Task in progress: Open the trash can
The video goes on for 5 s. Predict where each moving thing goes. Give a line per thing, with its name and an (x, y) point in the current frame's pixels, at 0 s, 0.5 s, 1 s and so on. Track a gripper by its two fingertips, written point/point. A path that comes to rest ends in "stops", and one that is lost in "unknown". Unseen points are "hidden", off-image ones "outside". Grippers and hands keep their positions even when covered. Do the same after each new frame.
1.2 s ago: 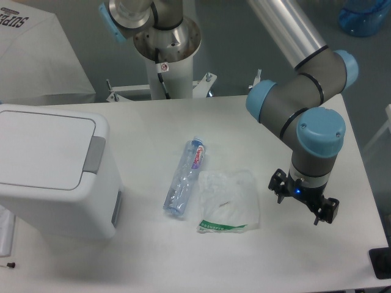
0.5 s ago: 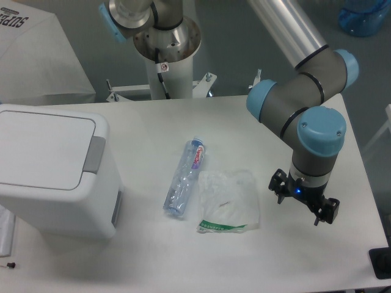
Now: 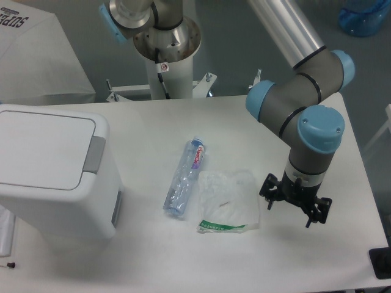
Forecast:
white trash can lid: (42, 150) (42, 150) (42, 150) (42, 150) (42, 150) (42, 150) (24, 140) (3, 127) stops
gripper: (304, 231)/(268, 216) (275, 241)/(239, 225) (230, 236)/(188, 221) (189, 216)/(146, 198) (140, 194)/(99, 171) (137, 192)/(96, 170) (126, 195)/(86, 172) (127, 196)/(88, 173) (151, 194)/(105, 172) (207, 211)/(163, 190) (287, 232)/(245, 218)

